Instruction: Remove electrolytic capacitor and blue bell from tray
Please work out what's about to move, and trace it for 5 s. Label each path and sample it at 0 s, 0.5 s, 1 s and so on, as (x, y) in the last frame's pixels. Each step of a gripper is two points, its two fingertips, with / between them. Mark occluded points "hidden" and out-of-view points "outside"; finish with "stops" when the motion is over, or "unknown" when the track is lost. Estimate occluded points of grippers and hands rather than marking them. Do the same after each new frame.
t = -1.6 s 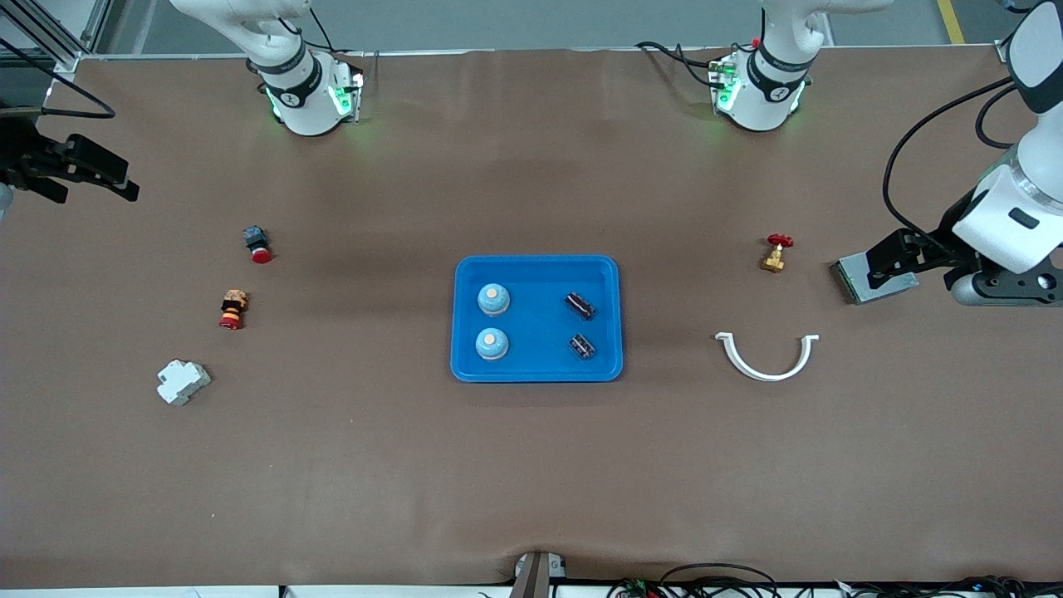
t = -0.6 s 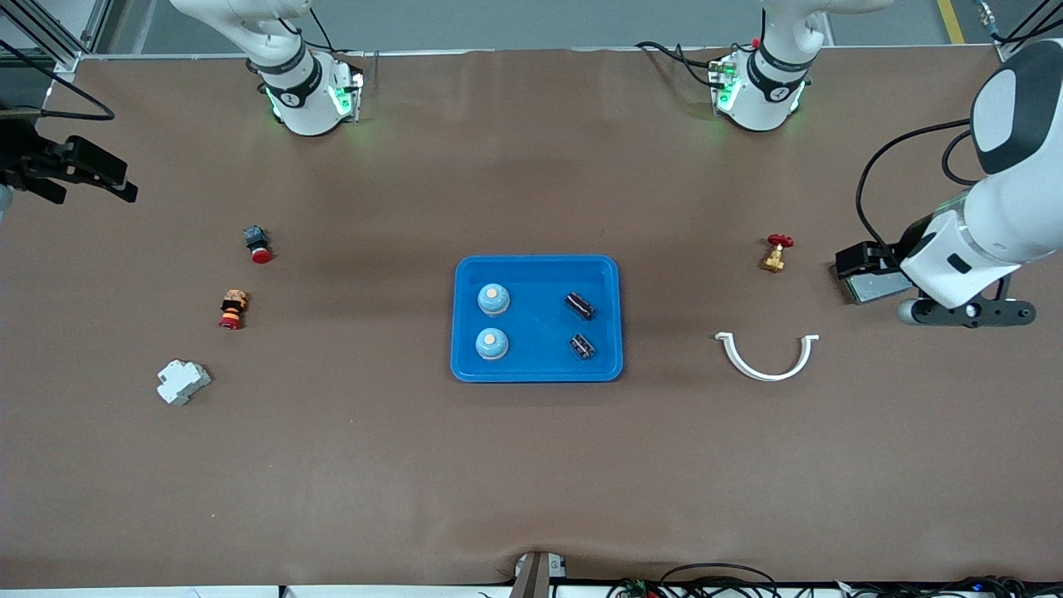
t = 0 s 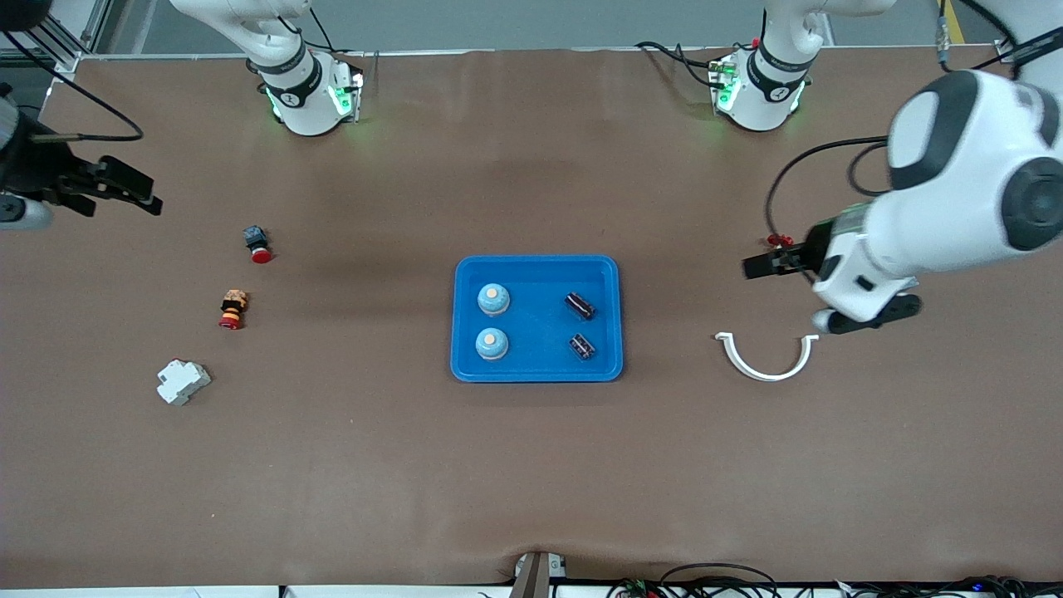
light blue bell: (493, 299) (493, 299) (493, 299) (493, 299) (493, 299) (493, 299) (493, 299) (493, 299) (490, 299) (481, 297) (428, 302)
robot's left gripper: (748, 270)/(801, 258) (619, 302)/(660, 272) (589, 347)/(620, 313) (583, 369)/(611, 336) (568, 373)/(597, 342) (563, 368)/(592, 338) (567, 365)/(589, 343) (573, 361)/(583, 350) (576, 374)/(586, 362) (638, 388)/(649, 375) (745, 413)/(758, 402)
robot's right gripper: (96, 210)/(158, 209) (235, 211)/(283, 222) (356, 203)/(394, 224) (418, 235)/(448, 261) (453, 266)/(481, 296) (468, 278)/(494, 308) (475, 282)/(501, 313) (478, 284)/(503, 313) (482, 292)/(499, 311) (472, 286)/(491, 306) (425, 294)/(446, 313)

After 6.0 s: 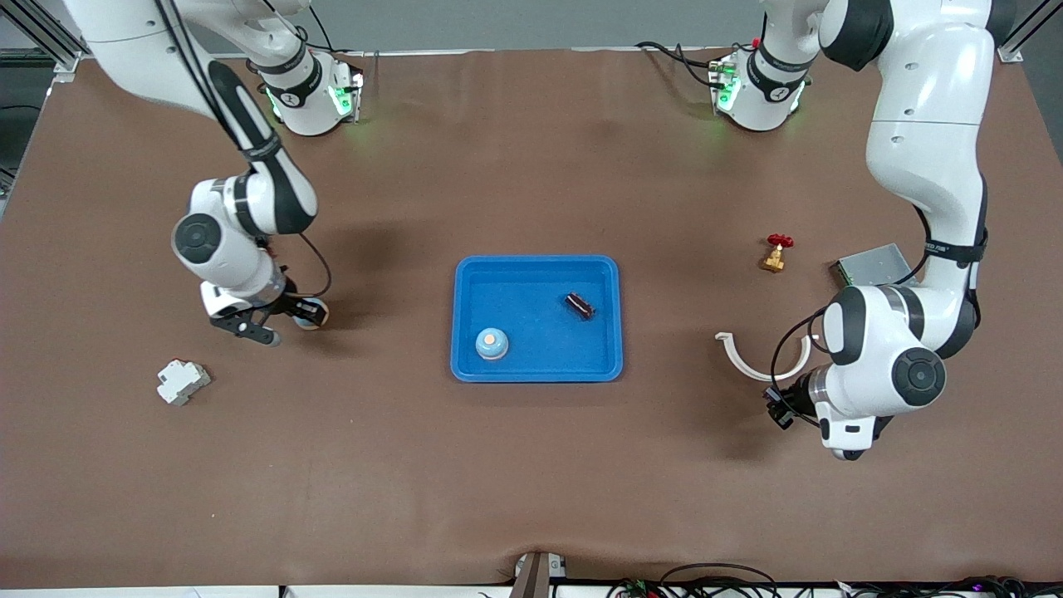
light blue bell: (309, 312) (297, 320) (284, 329) stops
robot's left gripper: (774, 406)/(784, 395) (767, 403)/(777, 391) (767, 404)/(778, 392) (781, 434)/(809, 401) (770, 408)/(803, 373) (655, 360)/(683, 318) (588, 330)/(613, 290) (574, 326)/(596, 288) (566, 330)/(586, 292) (572, 329)/(590, 292) (574, 327)/(588, 300)
robot's right gripper: (294, 313)/(319, 322) (249, 325)/(275, 331) (248, 335)/(274, 342) (273, 321)/(310, 337) (390, 298)/(420, 329) (443, 300)/(468, 335) (468, 321)/(491, 356) (473, 325)/(496, 359) (484, 322)/(506, 354) (495, 332)/(505, 347) (486, 336)/(498, 355)

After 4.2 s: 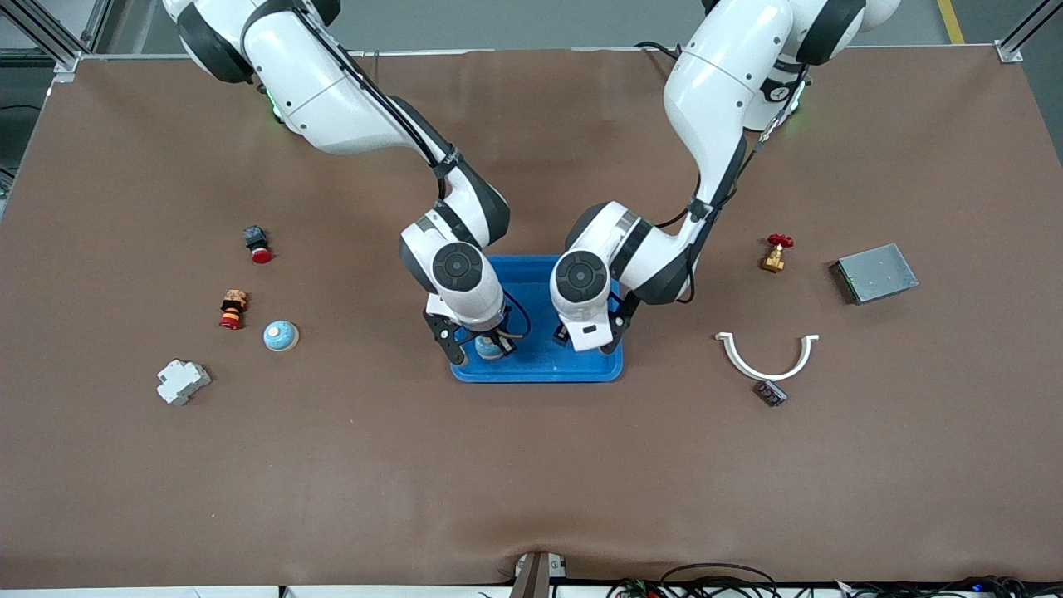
light blue bell: (492, 344) (489, 347) (486, 351) (483, 354) (481, 354) (478, 354) (467, 347) (423, 345) (376, 364) (355, 353) (340, 341)
robot's left gripper: (568, 330)/(587, 293) (571, 330)/(590, 293) (577, 322)/(585, 305) (577, 324)/(584, 311) (613, 323)/(624, 310) (730, 316)/(745, 306) (782, 328)/(798, 321) (770, 339)/(786, 333) (760, 346)/(775, 340) stops
robot's right gripper: (492, 326)/(507, 348) (496, 338)/(501, 345) (475, 337)/(492, 365) (464, 339)/(486, 374) (472, 338)/(491, 365) (474, 338)/(489, 361) (459, 328)/(476, 351) (413, 328)/(433, 351) (366, 354)/(389, 371) (339, 343)/(363, 355) (325, 333)/(349, 343)

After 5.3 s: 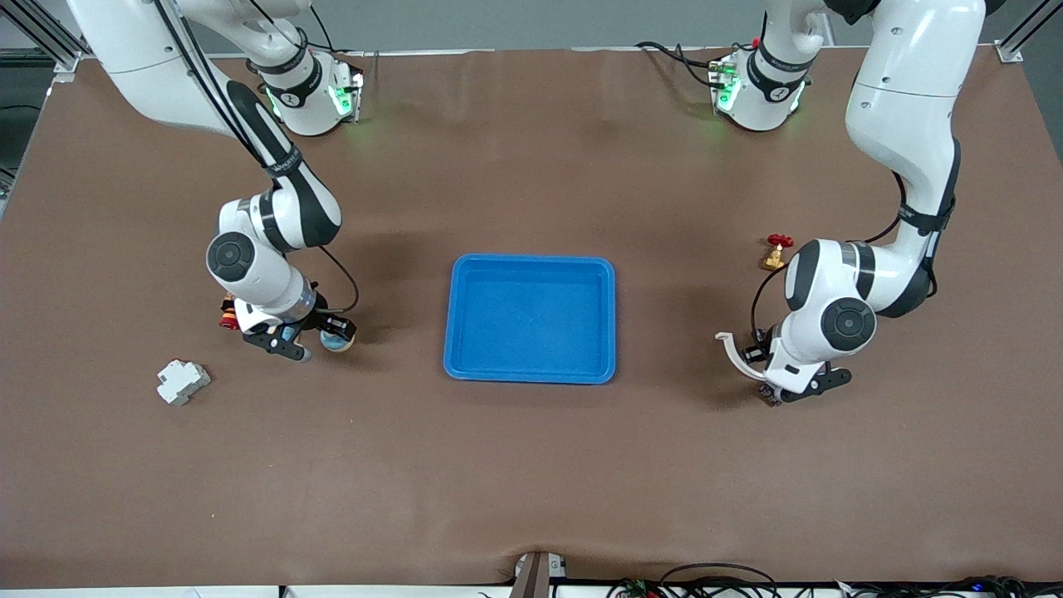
robot's left gripper: (753, 352)/(776, 344) (758, 356)/(801, 341) (862, 315)/(914, 307) (905, 258)/(965, 254) (873, 228)/(937, 230) (883, 236)/(954, 240) (883, 247)/(953, 250) (879, 248)/(951, 252) (882, 252)/(951, 256) stops
robot's right gripper: (323, 328)/(348, 337) (320, 323)/(345, 331) (308, 321)/(340, 332) (295, 300)/(334, 313) (272, 279)/(317, 292) (264, 274)/(316, 272) (200, 256)/(258, 251) (125, 205)/(190, 203) (56, 188)/(117, 185) (39, 160)/(104, 155) (59, 161)/(127, 155)

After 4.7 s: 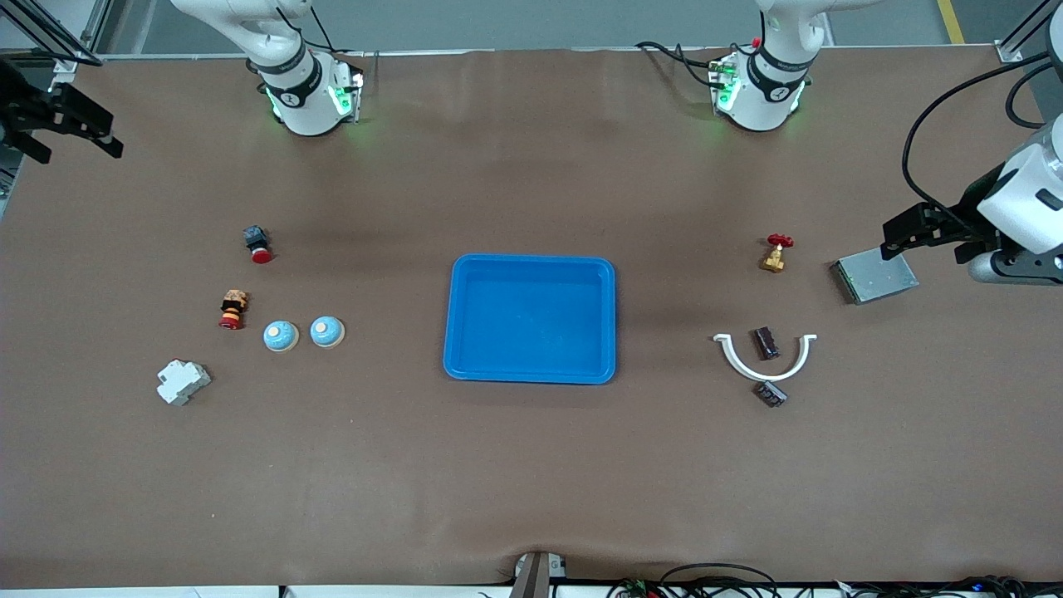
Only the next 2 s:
robot's right gripper: (54, 159)/(121, 153) (51, 159)/(121, 152) (73, 163)/(143, 158) (80, 177)/(151, 172) (74, 201)/(145, 196)

